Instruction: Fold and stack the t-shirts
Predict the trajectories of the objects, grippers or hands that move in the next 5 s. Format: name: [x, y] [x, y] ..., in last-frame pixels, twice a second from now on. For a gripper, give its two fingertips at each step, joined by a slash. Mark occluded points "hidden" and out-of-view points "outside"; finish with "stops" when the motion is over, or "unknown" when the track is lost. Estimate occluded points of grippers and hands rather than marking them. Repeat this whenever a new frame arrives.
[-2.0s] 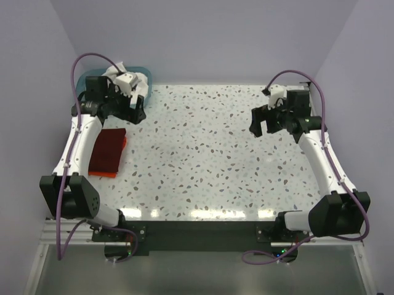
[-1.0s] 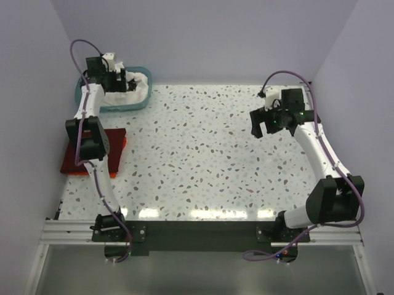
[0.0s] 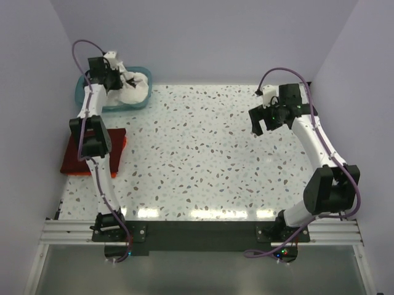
white t-shirt: [124, 87] [148, 62] [216, 92] [239, 145] [239, 145] [239, 145] [239, 145] [241, 145] [237, 145] [222, 148] [210, 154]
robot's left gripper: [122, 84]/[122, 84] [141, 6]/[142, 6] [159, 37]/[174, 49] [167, 114]/[178, 124] [189, 152]/[196, 165] [198, 153]/[203, 167] [200, 155]/[202, 161] [201, 156]/[203, 160] [187, 134]/[187, 134] [140, 152]/[141, 152] [145, 121]/[154, 124]
robot's right gripper: [253, 131]/[271, 122] [255, 131]/[273, 122] [262, 131]/[282, 123] [264, 151]/[282, 141] [263, 149]/[278, 144] [273, 162]/[288, 160] [280, 155]/[293, 154] [278, 160]/[286, 160] [285, 161]/[285, 161] [288, 162]/[288, 162] [281, 165]/[281, 165]

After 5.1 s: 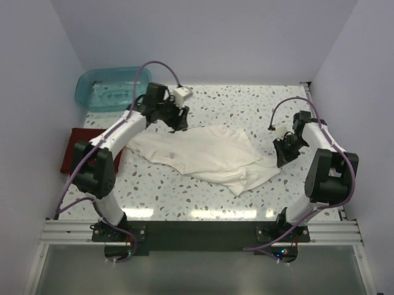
white t-shirt: [206, 156] [206, 156] [206, 156] [206, 156] [206, 156] [208, 155] [203, 140] [209, 141] [215, 141] stops
robot's left gripper: [180, 119]/[187, 126] [248, 151]/[251, 161] [261, 151]/[264, 160] [259, 153]/[261, 160] [258, 153]/[259, 154] [250, 147]/[250, 147] [189, 72]/[189, 72] [152, 73]/[152, 73] [180, 100]/[180, 100] [179, 157]/[179, 157] [179, 131]/[179, 131]
robot's right gripper: [278, 166]/[278, 166] [278, 171]/[278, 171] [278, 172]/[278, 172] [279, 172]/[279, 172] [279, 173]/[279, 173] [279, 173]/[279, 173] [286, 143]/[286, 143] [293, 123]/[293, 123] [291, 119]/[291, 119] [287, 142]/[287, 142] [285, 142]/[285, 142]

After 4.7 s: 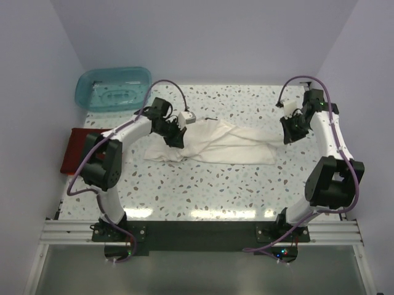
white t-shirt: [214, 143] [214, 143] [214, 143] [214, 143] [214, 143] [214, 143] [216, 132] [218, 118] [213, 78] [215, 88] [218, 148]
robot's left gripper: [183, 146]/[183, 146] [178, 131]/[178, 131] [176, 135]/[179, 139] [174, 141]/[178, 144] [171, 140]/[176, 141] [175, 144]/[177, 144] [173, 131]/[173, 131] [156, 72]/[156, 72] [122, 22]/[122, 22] [55, 33]/[55, 33] [85, 45]/[85, 45]
robot's right gripper: [285, 142]/[285, 142] [285, 143]/[285, 143] [285, 143]/[285, 143] [285, 143]/[285, 143] [285, 143]/[285, 143] [285, 143]/[285, 143] [285, 142]/[285, 142] [298, 92]/[298, 92] [327, 45]/[327, 45] outside [359, 43]/[359, 42]

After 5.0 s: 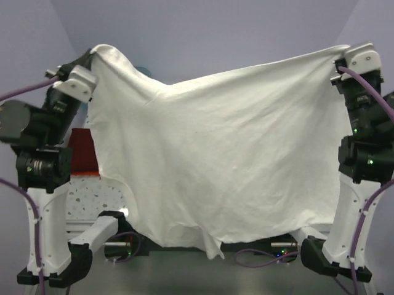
white t-shirt: [219, 154] [216, 167] [217, 166] [217, 161] [217, 160] [218, 160] [220, 160] [220, 160] [220, 160] [218, 157] [216, 147]
robot's left gripper: [93, 48]/[93, 48] [165, 96]/[165, 96] [175, 93]/[175, 93] [171, 80]/[178, 87] [164, 86]/[173, 95] [162, 126]/[170, 132] [158, 133]/[165, 137] [160, 111]/[168, 116] [167, 115]/[173, 119] [165, 112]/[171, 116] [167, 94]/[175, 101]
robot's right gripper: [349, 46]/[349, 46] [289, 105]/[289, 105] [283, 112]/[284, 112] [275, 105]/[286, 98] [292, 139]/[300, 136] [288, 170]/[291, 169] [301, 184]/[302, 183] [293, 147]/[297, 145] [268, 129]/[269, 128] [266, 128]/[267, 128] [267, 120]/[269, 118]

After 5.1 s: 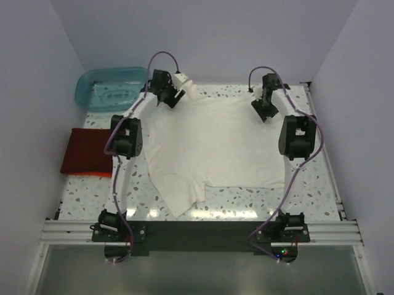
white t-shirt: [215, 144] [215, 144] [215, 144] [215, 144] [215, 144] [215, 146] [216, 146] [219, 140] [219, 136] stops
robot's left gripper: [168, 93]/[177, 102] [161, 96]/[171, 112] [159, 149]/[166, 161] [162, 163]/[165, 177] [171, 187]/[171, 203] [174, 196]/[173, 199] [167, 183]/[167, 183] [167, 158]/[167, 158] [169, 144]/[169, 144] [170, 138]/[170, 138] [169, 138]/[169, 138]
robot's right gripper: [264, 121]/[271, 116] [276, 146]/[284, 136] [288, 192]/[291, 187] [287, 188]/[290, 182] [290, 185]/[290, 185] [288, 187]/[288, 187] [293, 184]/[293, 184] [292, 167]/[292, 167] [290, 160]/[290, 160] [289, 159]/[289, 159] [289, 154]/[289, 154]

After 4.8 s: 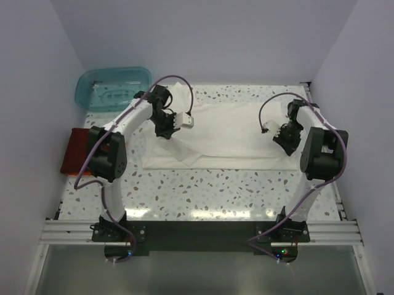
robot's left gripper: [170, 138]/[170, 138] [167, 133]/[168, 136] [161, 132]/[165, 136] [172, 159]/[176, 164] [176, 156]/[180, 160] [183, 143]/[187, 147] [190, 124]/[195, 130] [159, 133]/[165, 137] [156, 144]/[161, 146] [155, 151]/[160, 153] [155, 154]/[160, 155]
robot's right gripper: [289, 155]/[289, 155] [289, 150]/[292, 146] [292, 150]/[294, 149] [286, 160]/[286, 160] [285, 164]/[285, 163] [285, 163]/[285, 163] [283, 157]/[283, 157] [213, 144]/[215, 141] [179, 162]/[181, 158] [178, 155]/[181, 150] [181, 156]/[182, 153]

